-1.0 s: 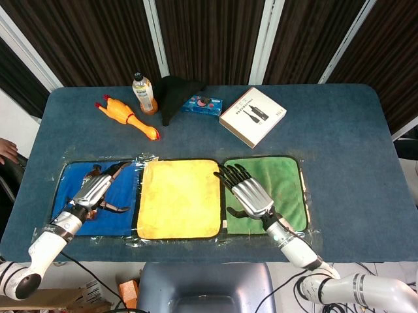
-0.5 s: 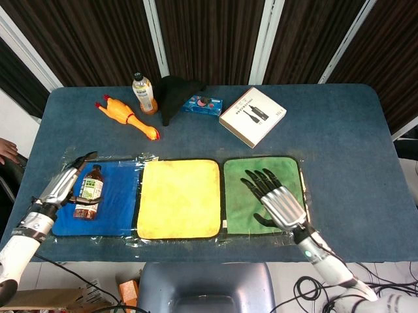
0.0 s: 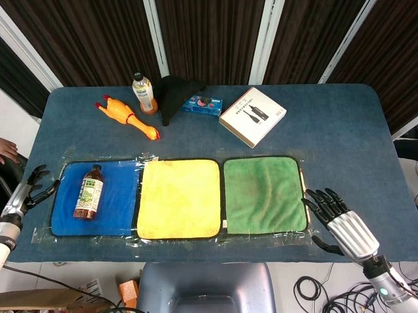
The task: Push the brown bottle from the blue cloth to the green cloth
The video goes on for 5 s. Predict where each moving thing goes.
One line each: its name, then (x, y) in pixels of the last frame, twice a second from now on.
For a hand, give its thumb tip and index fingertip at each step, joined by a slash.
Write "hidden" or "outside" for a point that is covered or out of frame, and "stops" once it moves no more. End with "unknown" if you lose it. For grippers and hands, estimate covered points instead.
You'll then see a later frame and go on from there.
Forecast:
brown tea bottle: (89, 193) (89, 193) (91, 193) (99, 194) (117, 197) (133, 200) (147, 198) (156, 196) (165, 195) (177, 193) (191, 191)
left robot hand: (59, 181)/(50, 171) (72, 187)/(63, 185) (84, 190)/(75, 190) (98, 197)/(89, 194) (113, 206)/(105, 200) (125, 217)/(120, 205) (137, 223)/(136, 207) (147, 213)/(146, 197) (156, 209)/(155, 194) (167, 208)/(166, 193) (181, 205)/(180, 190)
right robot hand: (313, 237)/(302, 199) (320, 244)/(308, 206) (327, 250)/(315, 212) (328, 254)/(317, 215) (328, 253)/(317, 215) (327, 254)/(316, 215) (328, 252)/(317, 214) (329, 252)/(317, 214) (330, 251)/(319, 212) stops

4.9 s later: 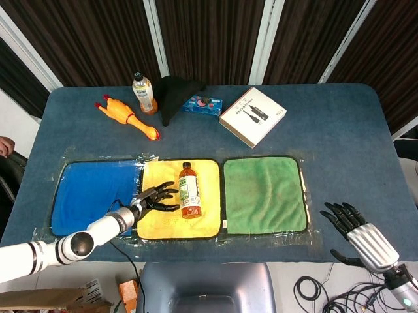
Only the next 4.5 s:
brown tea bottle: (189, 191) (195, 190) (206, 188) (218, 188) (233, 188) (245, 189) (255, 190) stops
left robot hand: (180, 206)/(178, 191) (188, 202)/(185, 187) (197, 200)/(195, 186) (209, 198)/(208, 185) (221, 199)/(220, 186) (236, 204)/(234, 191) (247, 207)/(245, 193) (240, 210)/(239, 182) (161, 217)/(168, 171) (63, 252)/(56, 209)
right robot hand: (330, 250)/(320, 211) (333, 248)/(324, 209) (336, 247)/(327, 207) (339, 245)/(331, 205) (340, 243)/(332, 203) (340, 243)/(333, 202) (341, 243)/(334, 202) (342, 245)/(335, 204) (342, 244)/(336, 203) (337, 238)/(337, 198)

